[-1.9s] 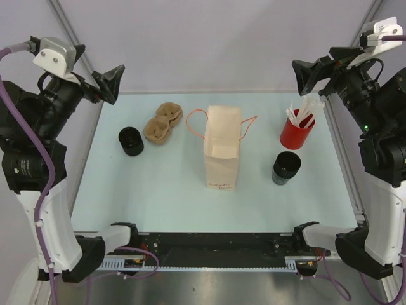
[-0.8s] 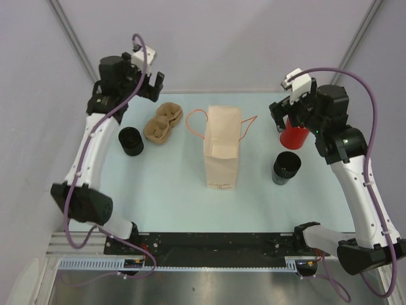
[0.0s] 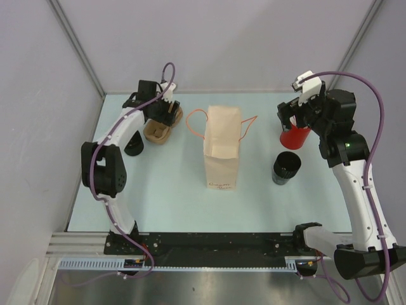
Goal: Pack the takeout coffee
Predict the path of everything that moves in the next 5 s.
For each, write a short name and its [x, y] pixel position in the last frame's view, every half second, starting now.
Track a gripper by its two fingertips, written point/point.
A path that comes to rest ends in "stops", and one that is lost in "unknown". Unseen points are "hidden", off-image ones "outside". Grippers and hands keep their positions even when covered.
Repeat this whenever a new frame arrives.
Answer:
brown pulp cup carrier: [163, 123] [163, 123] [163, 123] [163, 122] [162, 118] [152, 96] [144, 54] [181, 71] [219, 118] [246, 164] [261, 189]
robot's left gripper: [161, 114]/[175, 121] [164, 126]/[174, 131] [165, 128]/[172, 132] [166, 129]/[168, 130] [165, 127]/[167, 127] [160, 112]/[163, 113] [147, 72]/[150, 73] [175, 93]/[177, 95] [205, 138]/[206, 141] [219, 177]/[218, 181] [238, 197]/[237, 200]
robot's right gripper: [279, 113]/[303, 99] [279, 114]/[303, 100] [279, 114]/[303, 101] [278, 115]/[302, 101] [278, 115]/[302, 101] [278, 114]/[303, 101] [283, 108]/[310, 96] [290, 103]/[317, 93] [312, 99]/[341, 94] [324, 101]/[354, 100] [334, 113]/[367, 113]

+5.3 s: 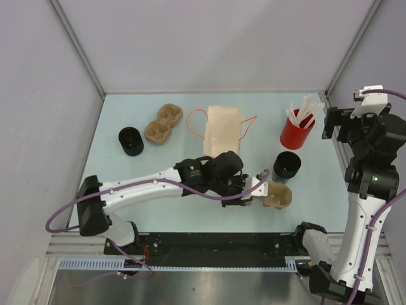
brown pulp cup carrier: [265, 194] [258, 187] [247, 178] [238, 169] [233, 159] stops
paper bag with orange handles: [222, 147] [219, 141] [213, 131] [207, 124] [204, 119] stops
robot's left gripper: [246, 202]/[246, 205] [248, 197]/[248, 199] [238, 182]/[239, 184] [230, 177]/[231, 179] [232, 166]/[236, 171] [231, 158]/[243, 174] [207, 158]/[213, 181] [151, 119]/[170, 138] [129, 118]/[152, 132] stops
robot's right gripper: [327, 118]/[359, 115] [317, 125]/[347, 120] [300, 134]/[326, 124] [289, 138]/[313, 126] [282, 135]/[305, 124] [277, 130]/[300, 119] [255, 136]/[274, 124] [234, 155]/[247, 145] [228, 164]/[239, 154] stops

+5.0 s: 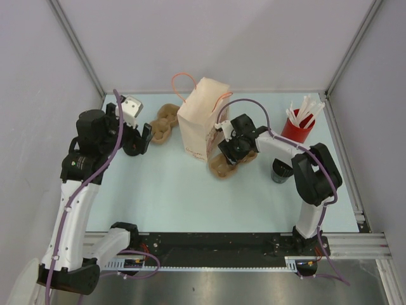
brown pulp cup carrier: [233, 159] [233, 159] [238, 148] [243, 118] [238, 80] [228, 66] [209, 95] [203, 106] [206, 109] [203, 111] [203, 112]
robot's left gripper: [129, 121]/[152, 134] [130, 123]/[153, 136] [132, 122]/[154, 135] [133, 98]/[156, 112] [138, 101]/[159, 114] [132, 109]/[155, 120] [128, 107]/[151, 118] [127, 110]/[151, 120] [133, 90]/[156, 101] [151, 83]/[170, 92] [162, 76]/[179, 83]
robot's right gripper: [228, 163]/[237, 155] [230, 161]/[236, 156] [233, 148]/[239, 142] [254, 116]/[262, 110] [265, 62]/[276, 56] [215, 74]/[222, 67] [204, 100]/[209, 91] [201, 108]/[205, 100] [206, 109]/[210, 102] [201, 110]/[205, 102] [200, 111]/[204, 103]

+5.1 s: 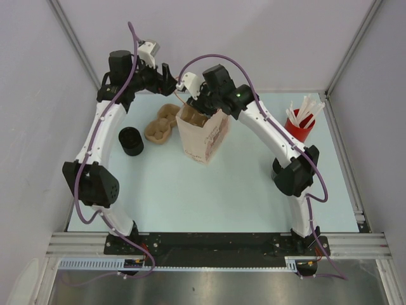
brown pulp cup carrier: [203, 112] [202, 112] [202, 112] [202, 114] [204, 118] [204, 120] [205, 123] [205, 125] [205, 128] [206, 131] hidden
paper bag with orange handles: [203, 125] [202, 126] [202, 126] [202, 127] [203, 128] [204, 129] [204, 130] [204, 131] [205, 133] stops
robot's left gripper: [164, 77]/[179, 84] [176, 84]/[176, 84] [178, 87]/[178, 87] [178, 87]/[178, 87] [174, 86]/[174, 86] [174, 88]/[174, 88] [173, 87]/[173, 87] [175, 87]/[175, 87] [175, 87]/[175, 87] [169, 86]/[169, 86] [168, 87]/[168, 87]
robot's right gripper: [199, 111]/[203, 103] [199, 111]/[203, 103] [198, 108]/[202, 99] [199, 114]/[202, 106] [203, 118]/[207, 111] [204, 123]/[208, 116] [205, 128]/[209, 122] [204, 129]/[208, 123] [206, 132]/[210, 125] [208, 136]/[212, 130] [210, 144]/[214, 138]

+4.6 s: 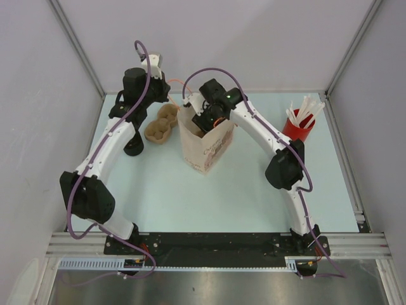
paper bag with orange handles: [206, 134] [204, 135] [204, 137] [206, 141] [201, 145] [195, 146] [195, 147] [196, 147] [201, 137] [211, 130] [205, 123]
robot's left gripper: [169, 86]/[169, 86] [168, 87]/[168, 87] [169, 87]/[169, 87] [170, 87]/[170, 87] [174, 89]/[174, 89] [179, 93]/[179, 93] [179, 94]/[179, 94] [181, 95]/[181, 95] [187, 72]/[187, 72] [194, 81]/[194, 81] [198, 74]/[198, 74]
robot's right gripper: [208, 137]/[212, 131] [210, 144]/[214, 138] [208, 148]/[216, 136] [203, 141]/[213, 125] [205, 117]/[216, 96] [210, 135]/[218, 113] [213, 148]/[214, 122] [200, 144]/[201, 135] [207, 113]/[207, 113] [213, 125]/[213, 125] [218, 124]/[218, 124]

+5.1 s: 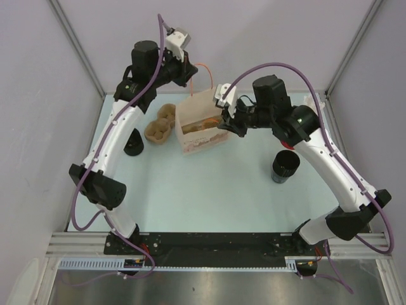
brown pulp cup carrier: [204, 129] [210, 142] [213, 150] hidden hidden [207, 135] hidden hidden hidden hidden hidden
paper bag with orange handles: [204, 121] [212, 138] [217, 154] [217, 156] [214, 141] [213, 126] [226, 122] [239, 118] [249, 115] stops
robot's left gripper: [198, 69]/[198, 69] [202, 101]/[202, 101] [204, 124]/[204, 124] [208, 141]/[208, 141] [210, 122]/[210, 122] [216, 89]/[216, 89] [216, 69]/[216, 70] [222, 58]/[224, 59] [224, 52]/[230, 55] [192, 68]/[210, 79] [120, 98]/[146, 106]
robot's right gripper: [218, 126]/[218, 126] [227, 178]/[227, 178] [239, 201]/[239, 201] [240, 207]/[240, 207] [234, 186]/[234, 186] [228, 134]/[228, 134] [243, 98]/[243, 98] [260, 85]/[260, 85] [275, 77]/[275, 77] [259, 93]/[274, 85] [228, 117]/[245, 94]

